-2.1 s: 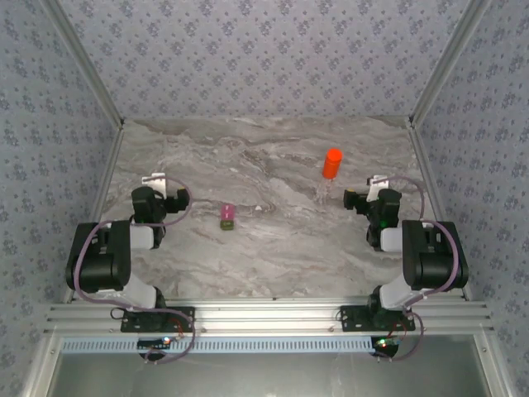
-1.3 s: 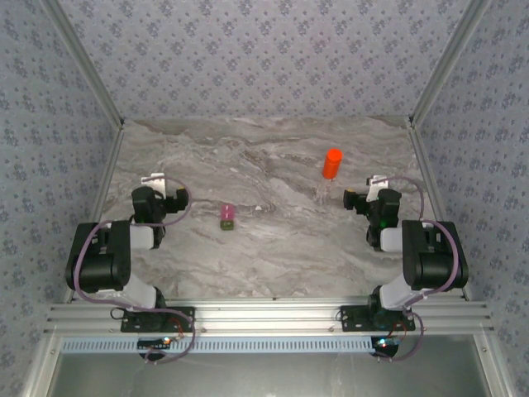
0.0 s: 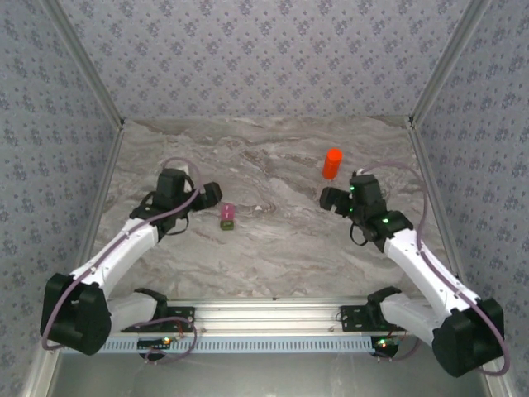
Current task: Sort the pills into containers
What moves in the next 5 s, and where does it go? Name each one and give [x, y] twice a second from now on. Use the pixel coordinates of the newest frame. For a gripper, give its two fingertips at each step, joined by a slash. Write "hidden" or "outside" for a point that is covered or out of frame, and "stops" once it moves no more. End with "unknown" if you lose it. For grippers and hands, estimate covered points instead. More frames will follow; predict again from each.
pink and green pill organizer: [227, 217] hidden hidden hidden [249, 215] stops
robot's left gripper: [190, 198]/[216, 190] [218, 222]/[243, 217] [233, 217]/[258, 214] [247, 215]/[272, 212] [188, 185]/[212, 172] [178, 190]/[198, 173] [181, 191]/[200, 173] [185, 192]/[203, 174] [203, 194]/[221, 176] [204, 205]/[221, 185] [203, 203]/[220, 182]
robot's right gripper: [327, 194]/[356, 202] [318, 207]/[346, 214] [326, 203]/[353, 212] [329, 203]/[356, 212] [271, 205]/[295, 198] [244, 218]/[263, 205] [245, 225]/[260, 212] [251, 222]/[262, 212] [257, 224]/[272, 215] [257, 192]/[275, 187] [262, 201]/[280, 196]

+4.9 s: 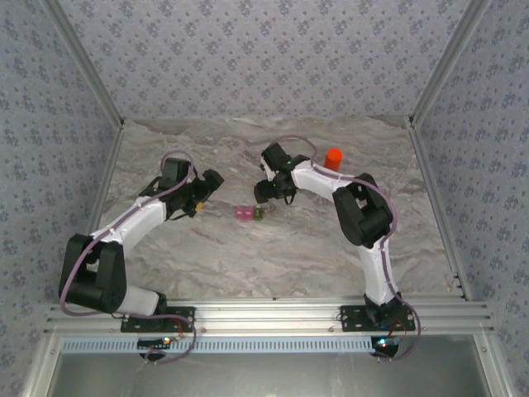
robot's left gripper: [203, 203]/[220, 183] [203, 199]/[220, 178] [208, 197]/[225, 176] [230, 201]/[246, 180] [230, 199]/[246, 179] [234, 201]/[250, 180] [236, 207]/[250, 185] [240, 211]/[254, 189] [240, 207]/[255, 185] [242, 203]/[256, 180] [238, 194]/[252, 172]
robot's right gripper: [261, 198]/[279, 193] [261, 209]/[278, 203] [262, 207]/[282, 203] [254, 213]/[274, 212] [255, 217]/[275, 216] stops

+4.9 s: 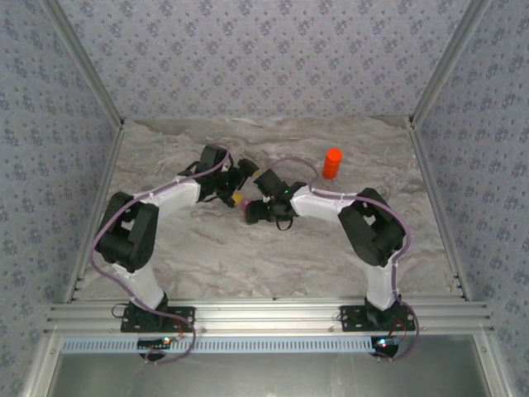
pink and green pill organizer: [249, 211] [249, 211] [249, 211] [249, 212] [253, 210] [258, 208] [262, 206] [262, 205] [262, 206] [263, 208] [268, 211]
robot's left gripper: [243, 195]/[256, 173] [206, 191]/[219, 168] [200, 196]/[214, 173] [200, 196]/[213, 173] [201, 196]/[213, 172] [223, 197]/[233, 172] [245, 196]/[254, 174] [249, 199]/[259, 177] [252, 196]/[261, 174] [254, 189]/[263, 166] [223, 203]/[237, 182]
robot's right gripper: [252, 217]/[272, 216] [249, 218]/[270, 215] [245, 222]/[263, 218] [245, 221]/[261, 217] [248, 222]/[258, 219] [254, 217]/[264, 213] [260, 216]/[269, 212] [260, 216]/[269, 212] [261, 215]/[270, 212] [259, 219]/[269, 215] [266, 221]/[275, 219]

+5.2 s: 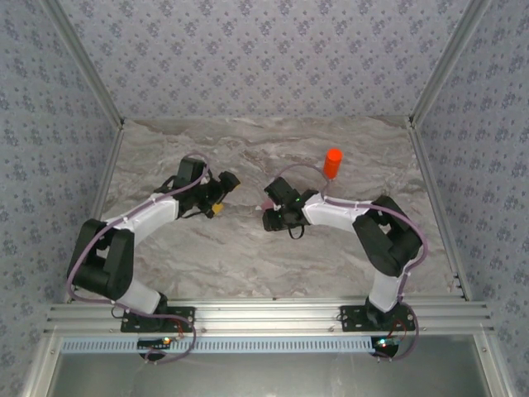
robot's left gripper: [223, 205]/[238, 186] [222, 207]/[238, 188] [218, 220]/[238, 203] [214, 228]/[233, 211] [214, 228]/[234, 211] [226, 225]/[249, 212] [227, 222]/[252, 212] [213, 213]/[236, 200] [211, 216]/[235, 203] [211, 214]/[234, 200] [211, 212]/[234, 198]
robot's right gripper: [269, 224]/[279, 222] [263, 226]/[283, 223] [269, 200]/[291, 199] [264, 207]/[280, 203] [267, 205]/[273, 203] [270, 203]/[270, 203] [263, 200]/[283, 197] [268, 212]/[292, 213] [260, 199]/[280, 205] [240, 189]/[258, 196] [270, 185]/[278, 188]

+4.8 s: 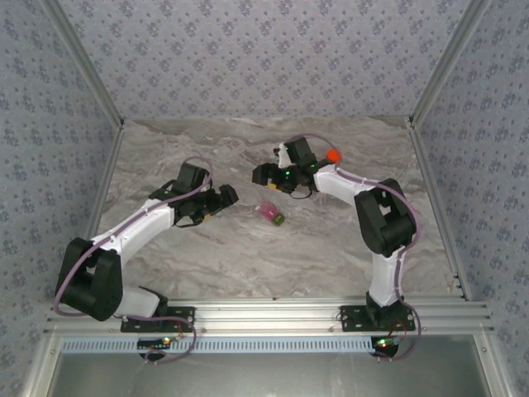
robot's left gripper: [211, 214]/[234, 200] [212, 207]/[235, 192] [212, 206]/[235, 192] [213, 202]/[238, 194] [223, 212]/[250, 213] [224, 220]/[251, 223] [228, 217]/[254, 220] [232, 210]/[259, 213] [231, 209]/[258, 212] [229, 206]/[255, 208] [230, 198]/[257, 198]
robot's right gripper: [253, 180]/[269, 186] [273, 197]/[274, 197] [263, 210]/[264, 210] [270, 193]/[282, 196] [277, 217]/[294, 218] [277, 219]/[294, 220] [277, 219]/[294, 220] [276, 219]/[293, 219] [275, 219]/[292, 219] stops

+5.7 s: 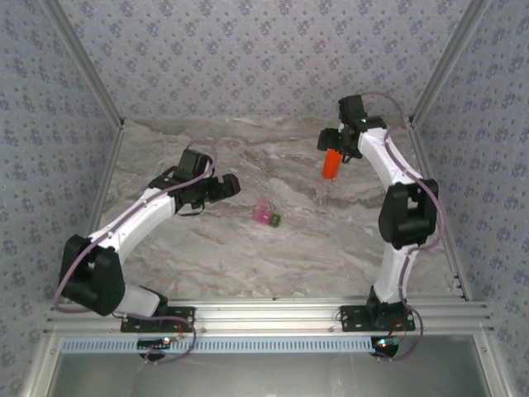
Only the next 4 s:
orange pill bottle: [331, 163] [331, 163] [331, 163] [331, 163] [331, 164] [322, 162] [306, 164] [284, 171] [275, 178]
robot's left gripper: [210, 198]/[235, 188] [215, 197]/[239, 185] [217, 196]/[241, 185] [218, 197]/[242, 185] [218, 197]/[242, 186] [217, 190]/[242, 185] [234, 177]/[256, 192] [258, 173]/[274, 198] [268, 169]/[281, 195]
robot's right gripper: [324, 145]/[347, 151] [319, 155]/[340, 158] [321, 166]/[342, 168] [324, 160]/[342, 162] [324, 160]/[340, 162] [323, 160]/[336, 161] [305, 157]/[318, 159] [287, 167]/[299, 168] [279, 174]/[290, 176]

